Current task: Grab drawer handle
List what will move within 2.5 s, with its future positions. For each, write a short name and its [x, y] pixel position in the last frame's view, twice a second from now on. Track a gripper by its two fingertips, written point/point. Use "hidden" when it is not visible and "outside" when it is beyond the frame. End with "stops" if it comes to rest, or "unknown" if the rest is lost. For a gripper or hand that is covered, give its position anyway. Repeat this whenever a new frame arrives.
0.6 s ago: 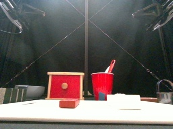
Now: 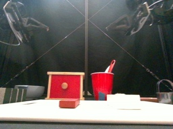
left gripper: [48, 28]/[48, 30] [48, 42]/[48, 45] [52, 55]/[51, 57] [60, 64]/[58, 66] [67, 68]/[61, 78] [71, 74]/[62, 89]
right gripper: [106, 28]/[106, 30] [80, 49]/[81, 50] [65, 63]/[65, 64] [63, 69]/[64, 70] [62, 72]/[63, 73] [62, 72]/[62, 72]

